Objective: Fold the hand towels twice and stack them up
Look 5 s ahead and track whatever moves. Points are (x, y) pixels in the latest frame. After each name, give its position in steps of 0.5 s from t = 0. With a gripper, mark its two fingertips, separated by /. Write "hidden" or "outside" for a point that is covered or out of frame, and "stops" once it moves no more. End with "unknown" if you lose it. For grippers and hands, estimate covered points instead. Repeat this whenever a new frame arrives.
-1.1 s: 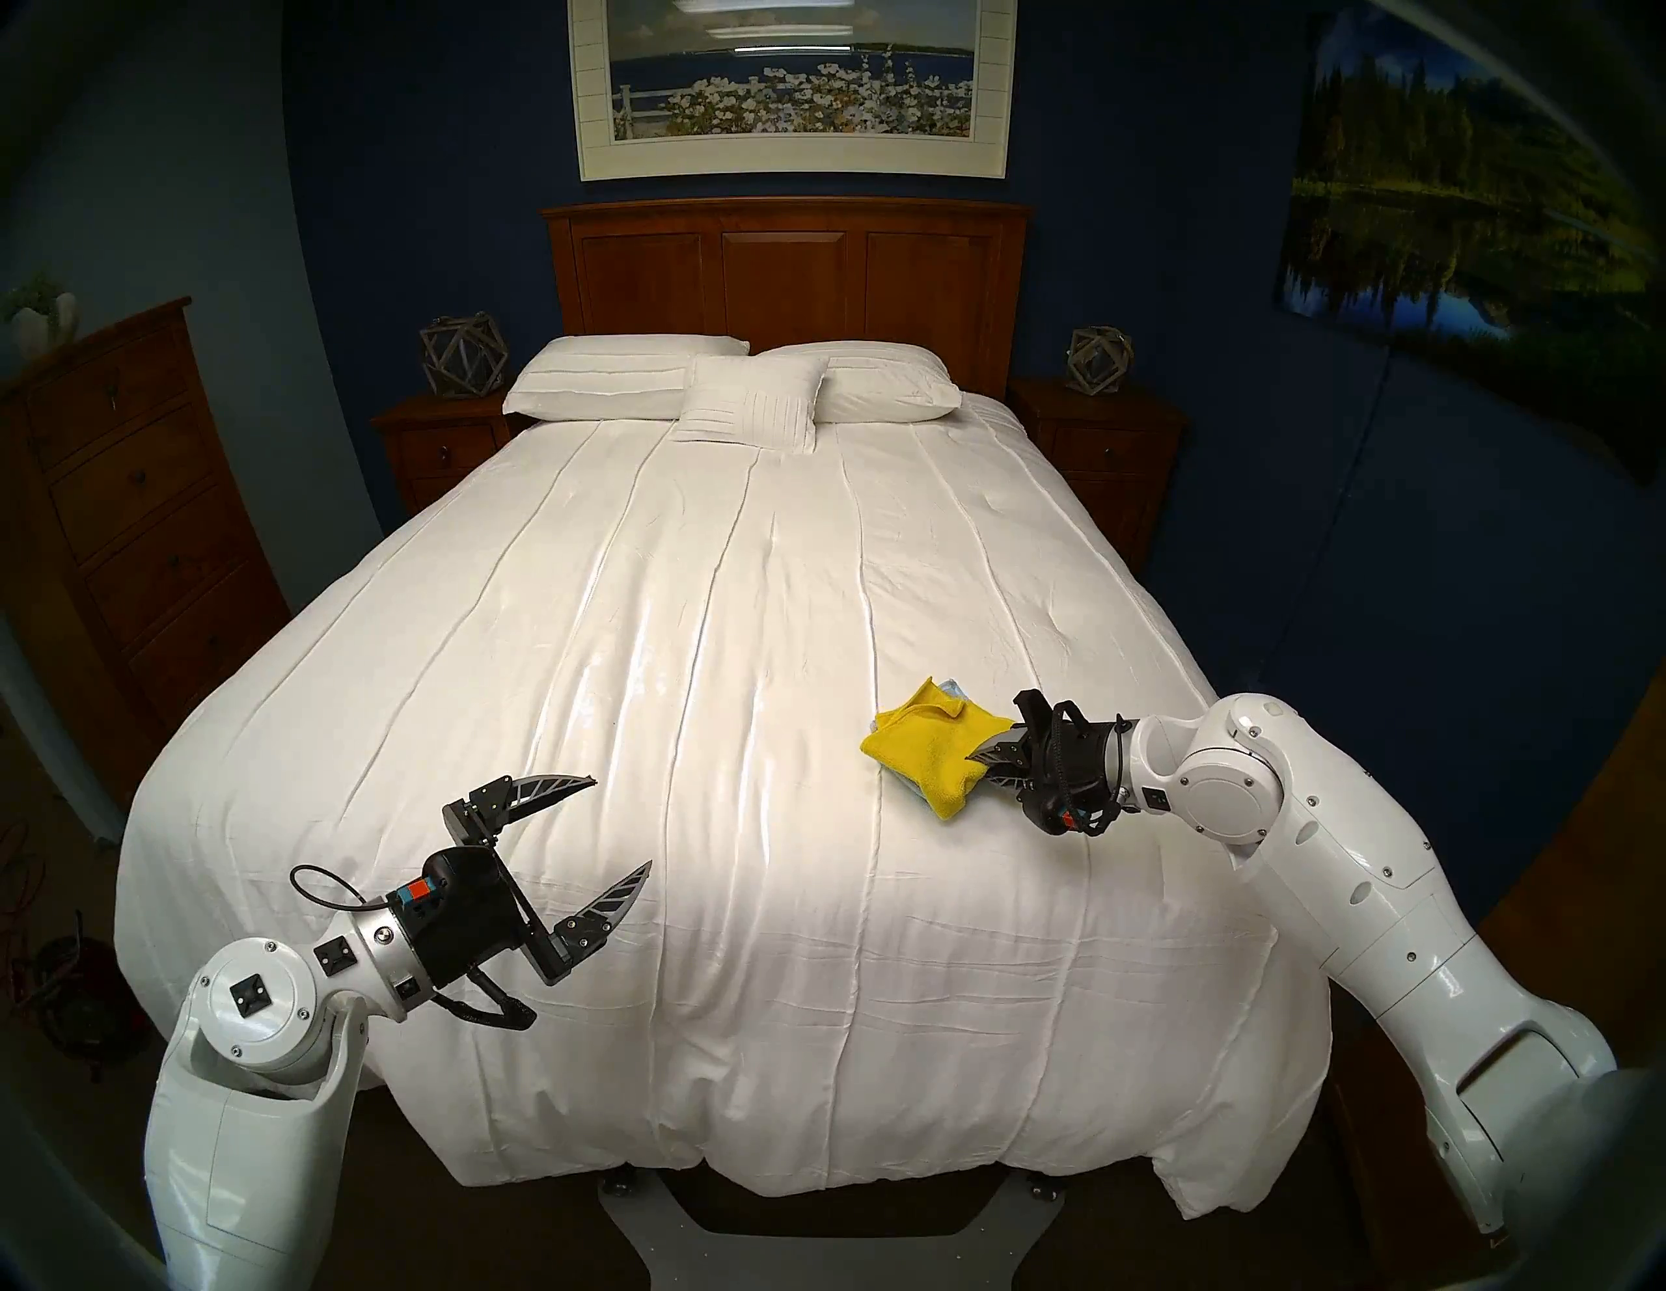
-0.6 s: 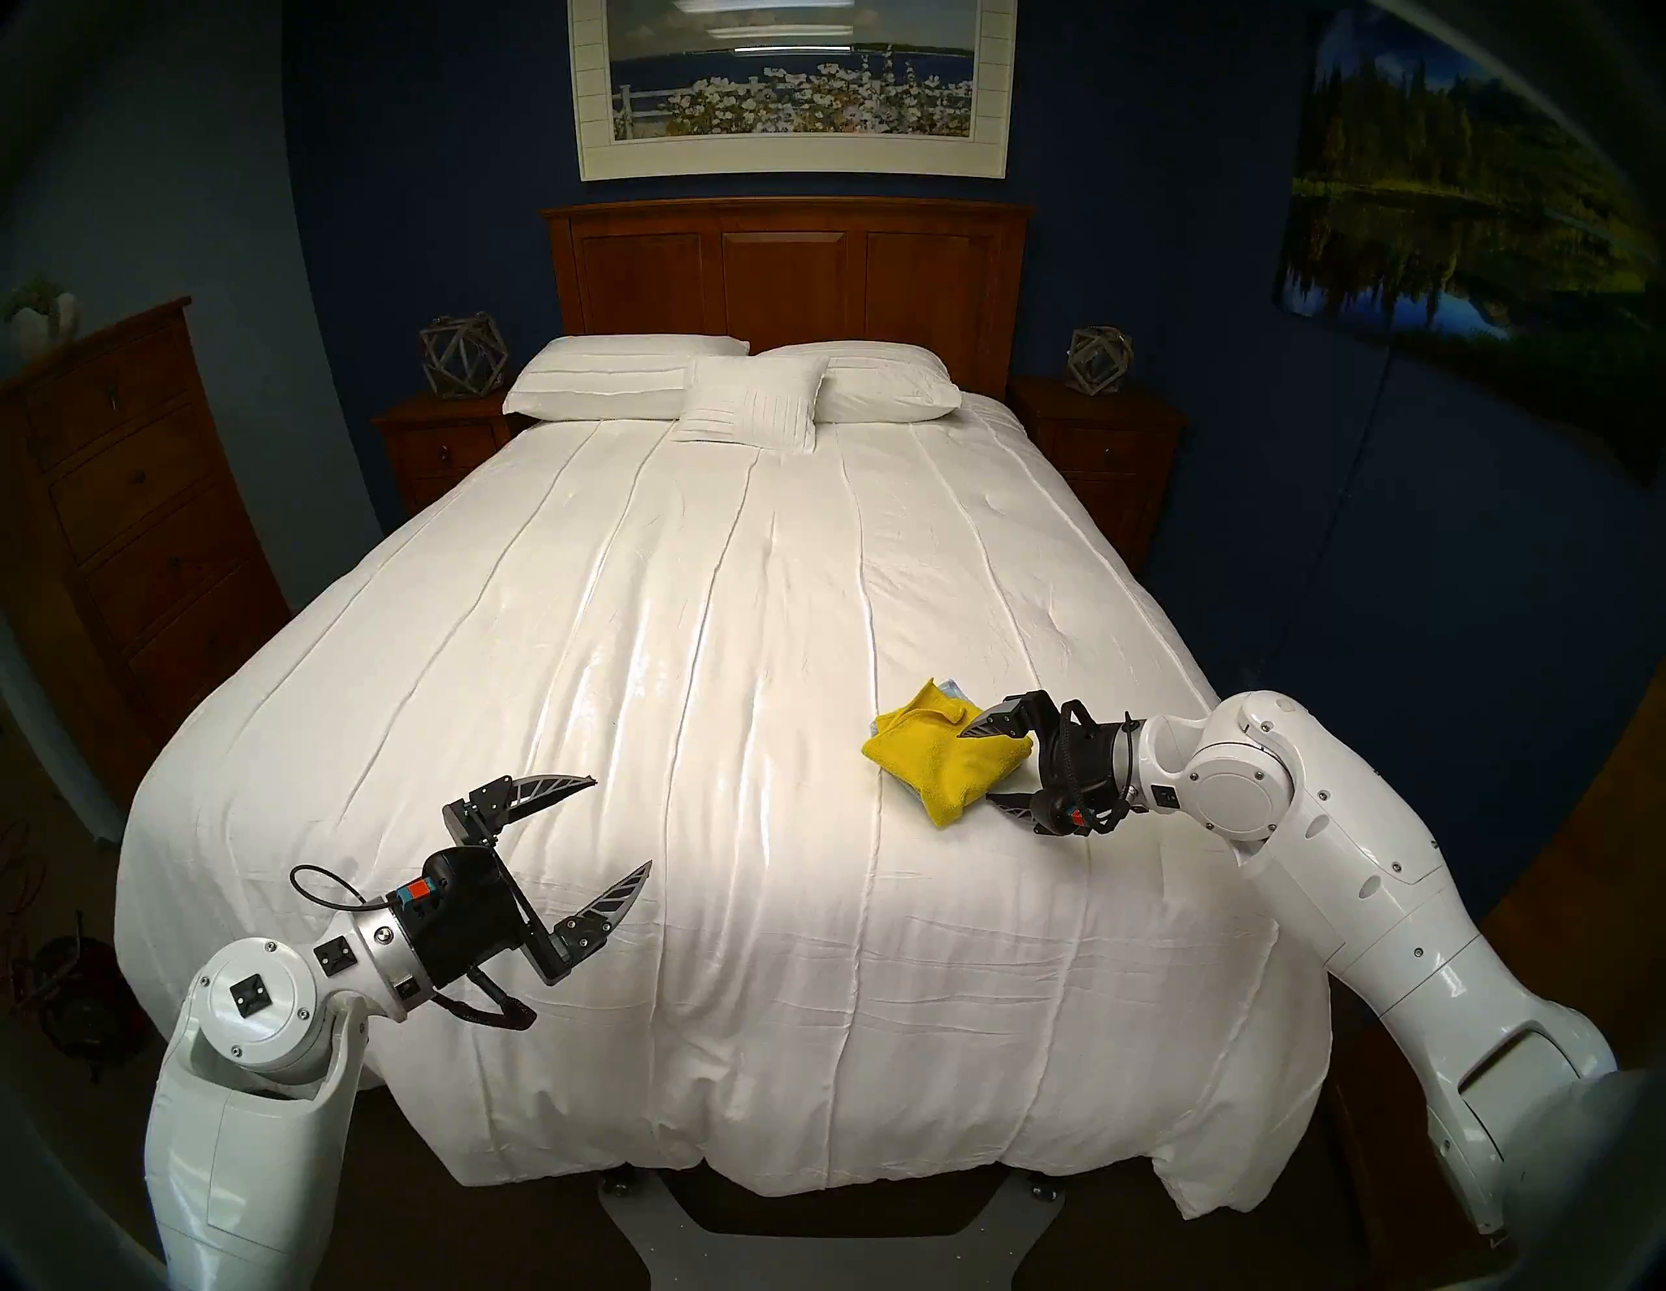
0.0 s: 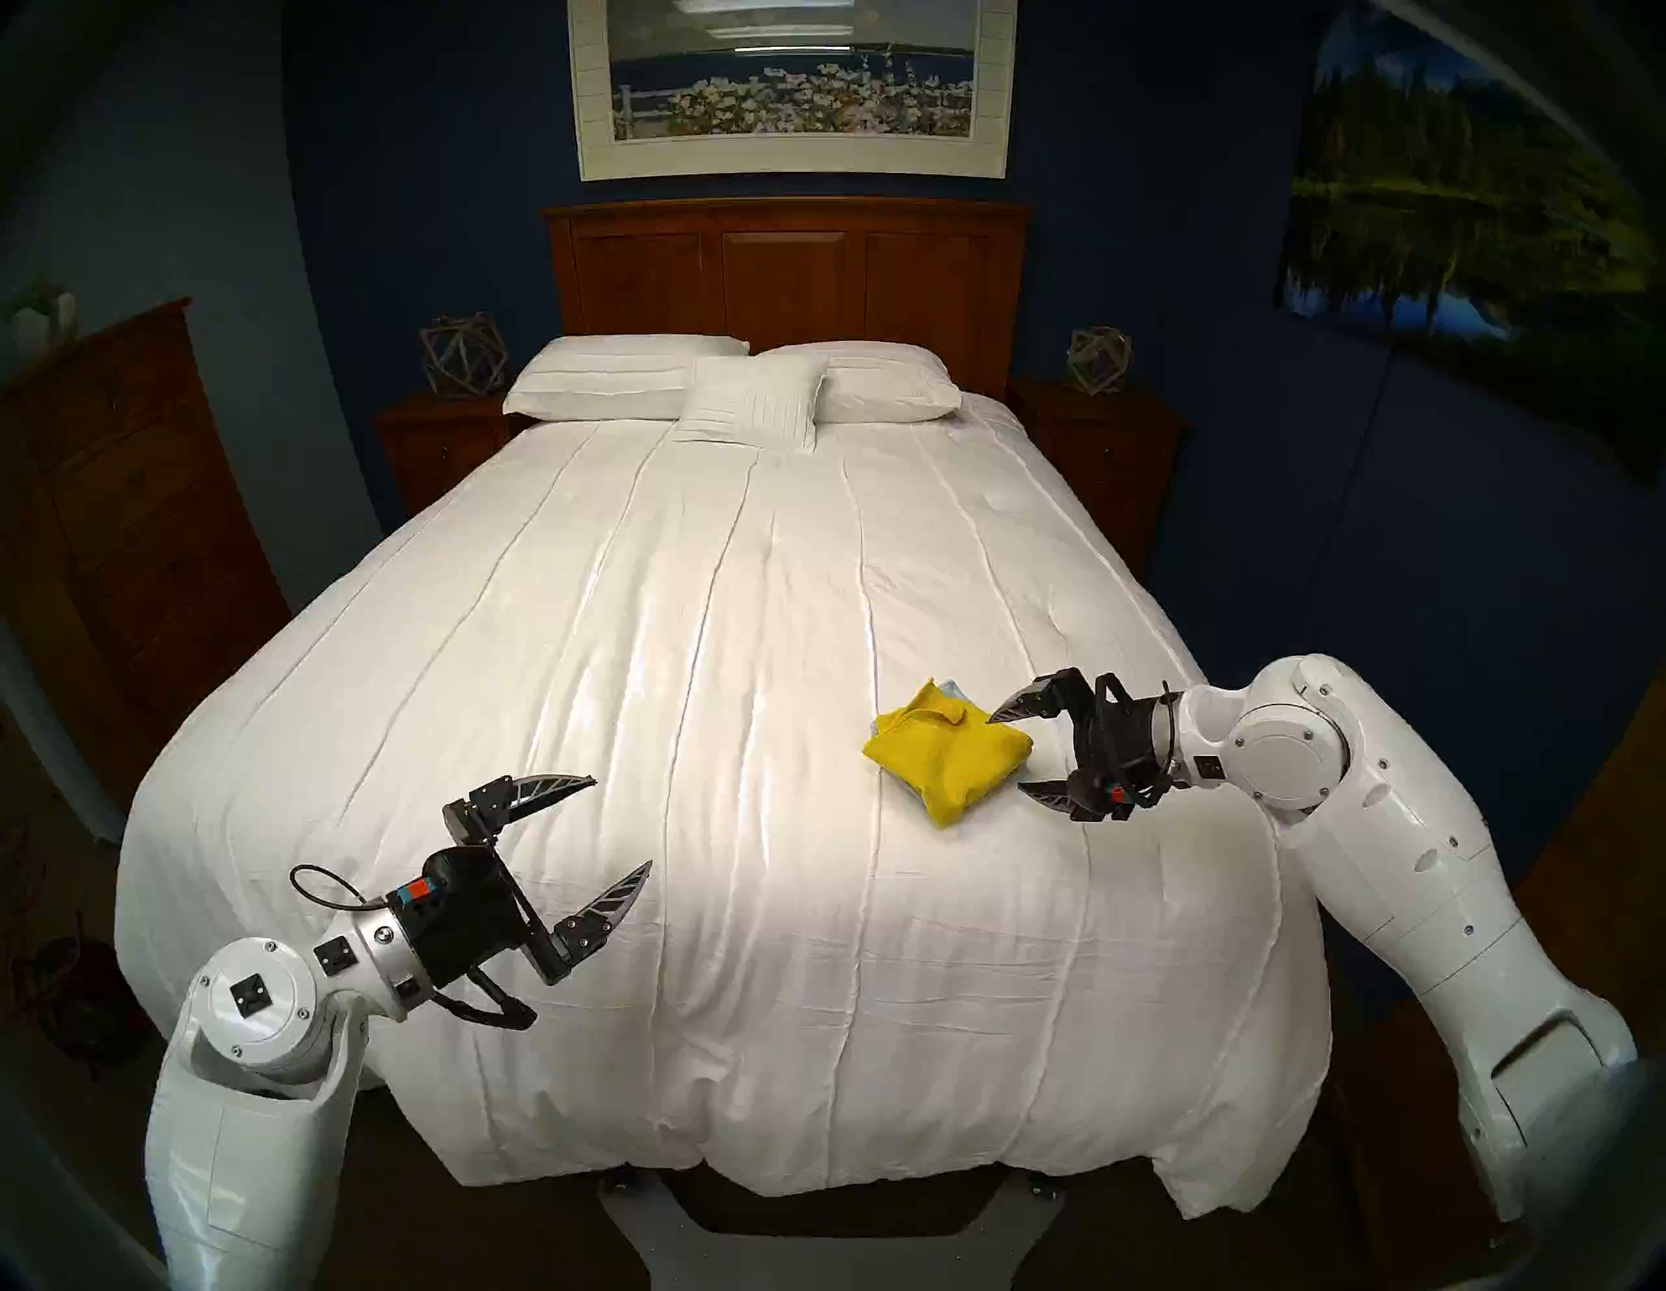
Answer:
robot's right gripper: (989, 723)/(1019, 785) (998, 682)/(1024, 746) (952, 678)/(979, 739) (923, 661)/(952, 719) (945, 669)/(976, 727) (979, 687)/(1010, 746) (953, 661)/(982, 723) (922, 674)/(952, 733) (923, 654)/(951, 712) (933, 648)/(964, 705) (1003, 683)/(1037, 743)

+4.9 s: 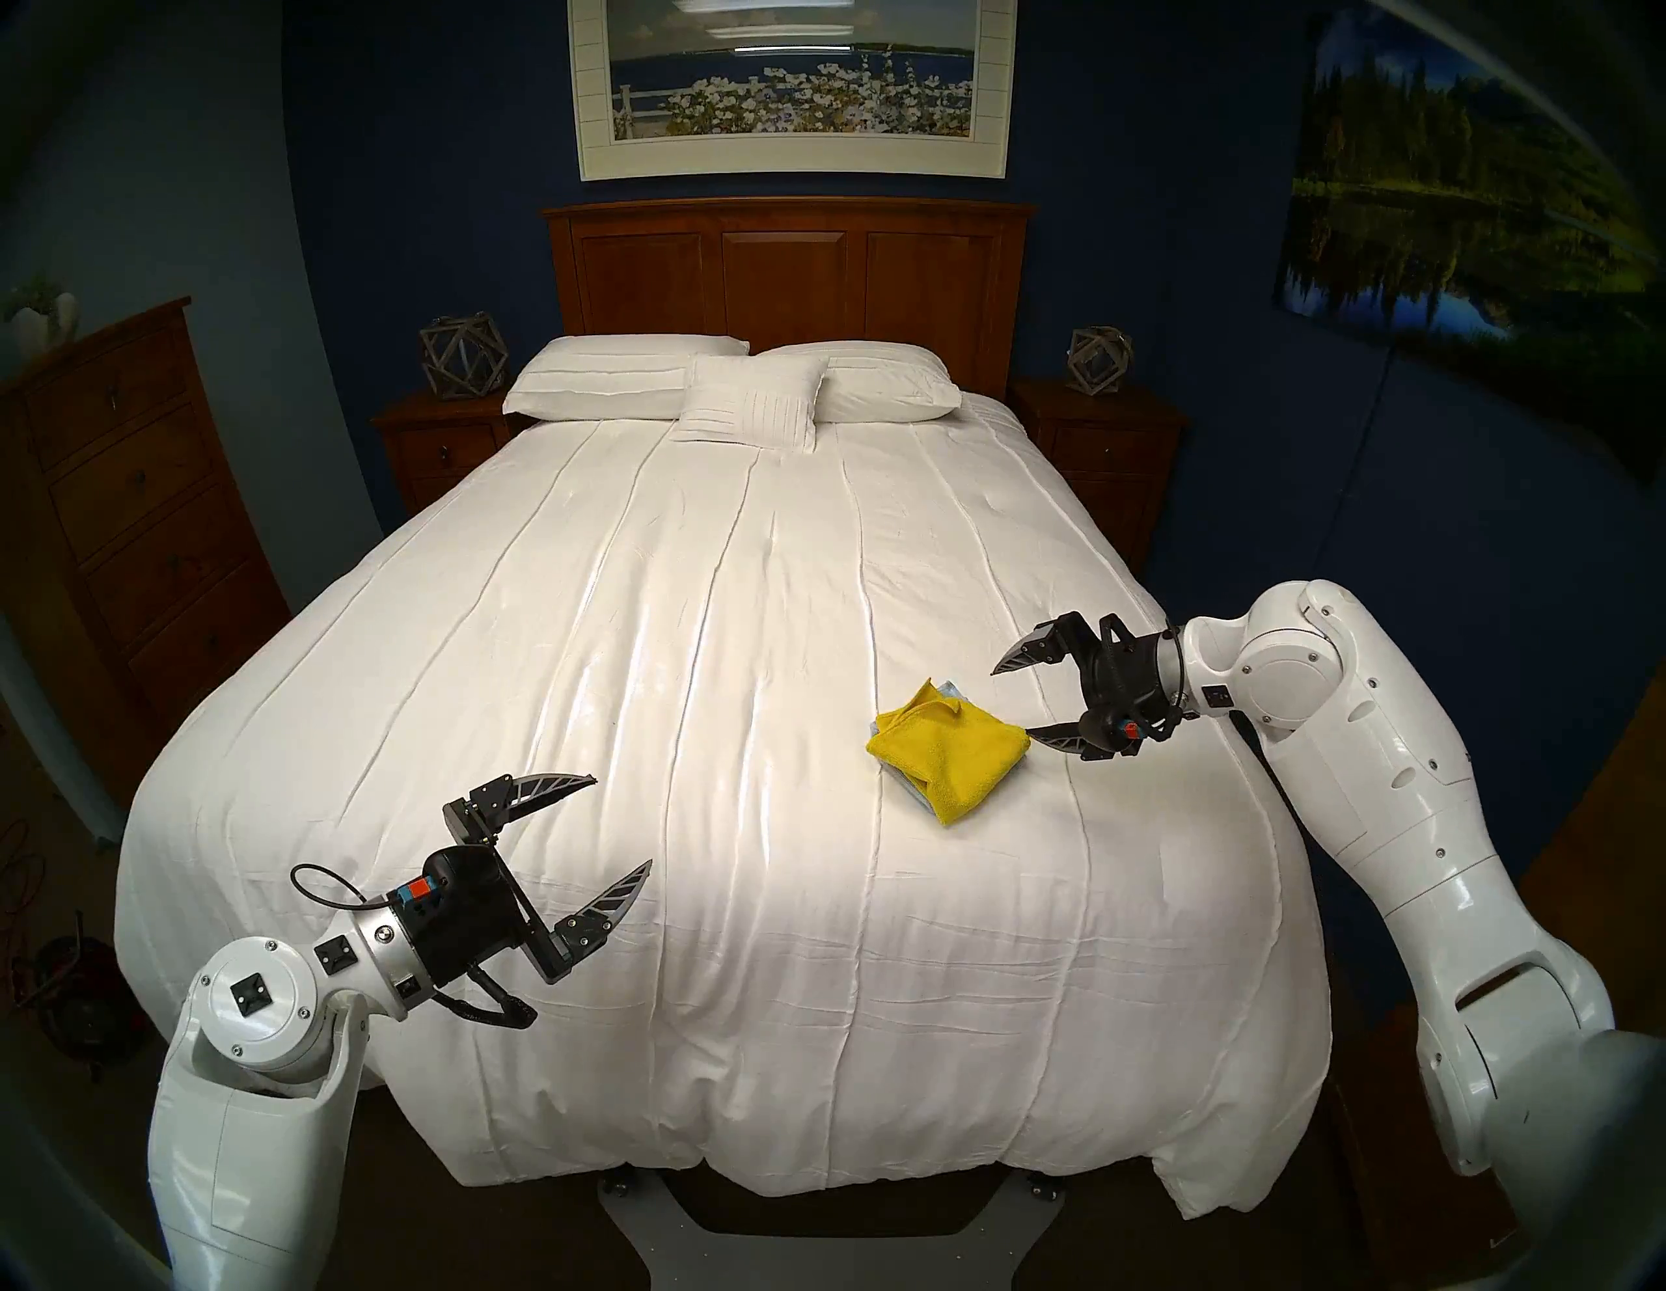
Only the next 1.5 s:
robot's right gripper: (992, 672)/(1026, 730) (1015, 734)/(1050, 799) (1025, 742)/(1053, 813) (1024, 740)/(1049, 812)

